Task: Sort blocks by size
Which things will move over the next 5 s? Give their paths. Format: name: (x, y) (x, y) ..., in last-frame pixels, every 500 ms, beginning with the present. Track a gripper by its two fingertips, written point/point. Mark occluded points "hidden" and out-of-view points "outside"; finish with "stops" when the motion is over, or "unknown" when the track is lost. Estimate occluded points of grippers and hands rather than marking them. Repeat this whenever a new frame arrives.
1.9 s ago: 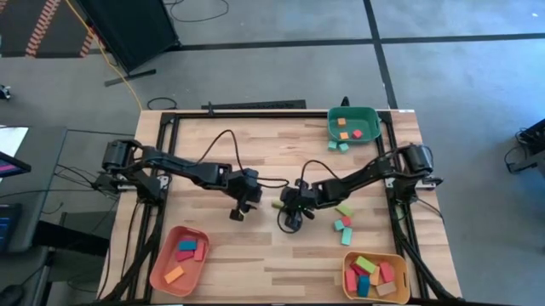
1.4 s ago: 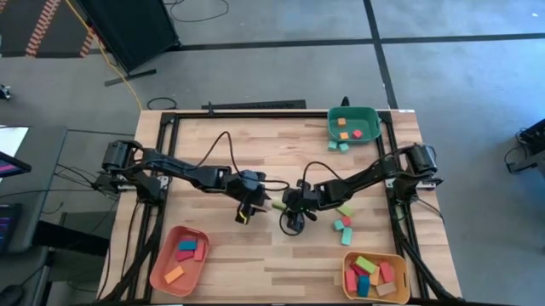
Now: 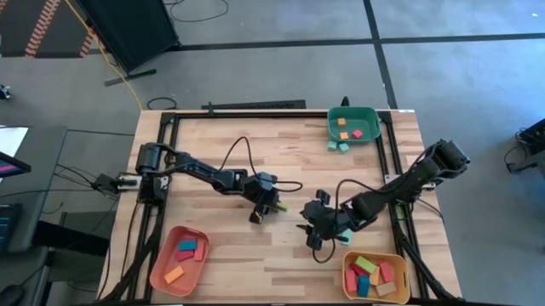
lime green rectangular block: (278, 207) (269, 204) (222, 220) (188, 232) hidden hidden (185, 239) stops
lime green rectangular block: hidden hidden hidden hidden hidden hidden hidden (344, 211) hidden hidden (330, 202)
robot's left gripper: (280, 204)/(277, 211) (273, 205)/(272, 207) (223, 220)/(222, 222) (185, 233)/(183, 236) (181, 236)/(179, 244) (189, 235)/(185, 246) (220, 210)/(216, 221) (239, 192)/(236, 203) (255, 197)/(253, 207) (271, 196)/(268, 206) (286, 191)/(284, 201)
robot's right gripper: (296, 226)/(300, 213) (298, 226)/(301, 213) (298, 226)/(301, 213) (298, 226)/(301, 213) (298, 226)/(301, 213) (301, 225)/(304, 212) (323, 212)/(330, 200) (357, 212)/(366, 202) (362, 216)/(370, 206) (349, 213)/(356, 203) (345, 208)/(351, 198)

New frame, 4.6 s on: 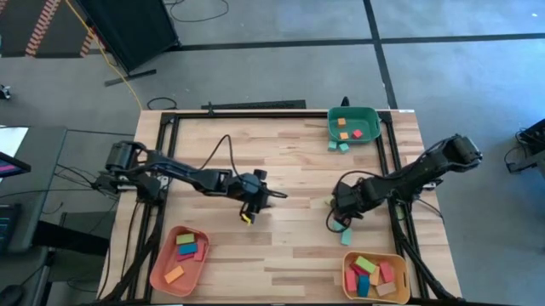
lime green rectangular block: hidden (330, 201) (321, 196) (303, 186) (292, 181) (294, 182) (285, 188) (272, 195) hidden hidden hidden
robot's left gripper: (274, 196)/(271, 206) (290, 191)/(287, 201) (303, 189)/(300, 199) (300, 179)/(297, 190) (292, 175)/(289, 187) (293, 177)/(290, 187) (288, 183)/(286, 188) (257, 197)/(254, 203) (218, 211)/(214, 218) (186, 232)/(183, 240) (180, 249)/(178, 257)
robot's right gripper: (343, 209)/(349, 200) (343, 208)/(350, 198) (330, 199)/(337, 190) (321, 201)/(327, 191) (322, 205)/(328, 195) (320, 206)/(326, 196) (312, 206)/(318, 196) (307, 212)/(312, 201) (307, 211)/(312, 199) (306, 206)/(311, 195) (306, 205)/(311, 194)

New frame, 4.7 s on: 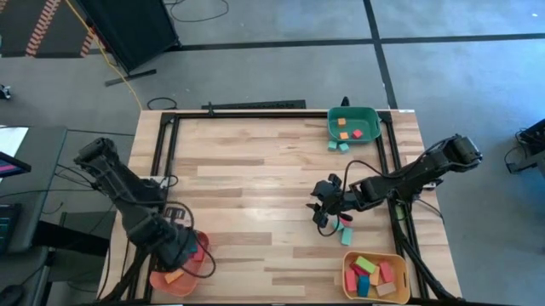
robot's left gripper: (178, 238)/(176, 246) (177, 252)/(175, 259) (177, 249)/(174, 267) (199, 222)/(195, 240) (228, 186)/(226, 204) (240, 182)/(238, 199) stops
robot's right gripper: (306, 205)/(311, 194) (306, 205)/(311, 194) (306, 205)/(311, 194) (307, 192)/(313, 182) (326, 171)/(336, 163) (344, 159)/(355, 155) (342, 153)/(353, 148) (342, 148)/(353, 144) (341, 152)/(352, 148) (341, 151)/(349, 148) (334, 167)/(341, 164)

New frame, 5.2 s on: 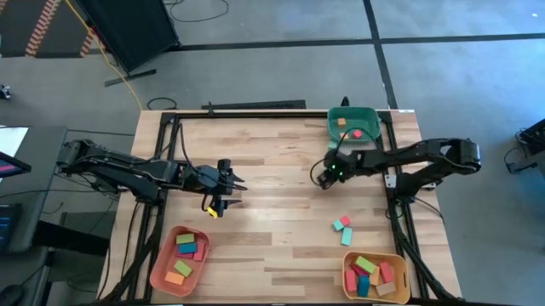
small teal cube: hidden hidden (312, 180) hidden hidden hidden hidden (352, 133) stops
robot's left gripper: (244, 183)/(242, 200) (238, 222)/(226, 237) (252, 198)/(245, 215) (261, 203)/(254, 219) stops
robot's right gripper: (323, 177)/(330, 173) (312, 186)/(317, 181) (309, 182)/(314, 176) (324, 147)/(331, 142) (354, 135)/(363, 131) (350, 134)/(360, 130) (336, 141)/(345, 133) (326, 163)/(324, 150) (333, 159)/(326, 150) (337, 154)/(328, 147) (337, 153)/(327, 145)

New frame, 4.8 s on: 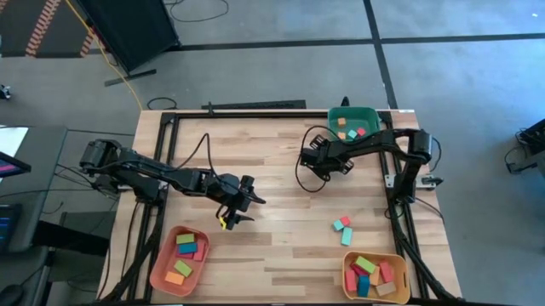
robot's right gripper: (337, 153)/(328, 145) (340, 151)/(331, 142) (338, 150)/(330, 142) (336, 150)/(330, 145) (318, 152)/(314, 146) (331, 124)/(332, 116) (348, 114)/(356, 109) (349, 127)/(356, 122) (345, 129)/(354, 122) (343, 132)/(353, 124) (338, 167)/(346, 157)

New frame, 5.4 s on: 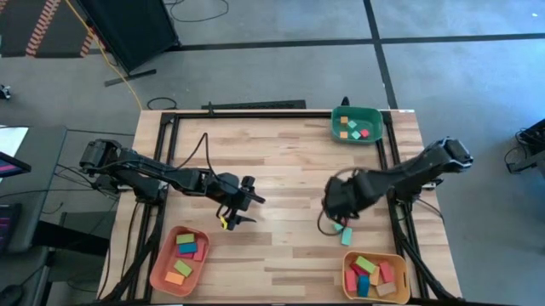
small red cube: (346, 221) hidden hidden (322, 221) (320, 220) (314, 218) (314, 218) hidden hidden hidden hidden
small teal cube: (338, 225) hidden hidden (328, 231) hidden hidden hidden hidden hidden hidden hidden
robot's left gripper: (263, 205)/(256, 221) (267, 208)/(260, 224) (282, 214)/(276, 229) (288, 215)/(281, 231) (289, 215)/(282, 231) (289, 215)/(283, 230) (294, 207)/(288, 223) (289, 207)/(283, 223) (282, 207)/(275, 222) (277, 207)/(270, 222) (275, 208)/(268, 223)
robot's right gripper: (341, 202)/(348, 190) (356, 221)/(361, 210) (352, 223)/(357, 214) (344, 224)/(348, 216) (324, 218)/(328, 210) (325, 218)/(329, 210) (323, 229)/(326, 220) (323, 235)/(327, 226) (313, 225)/(320, 212) stops

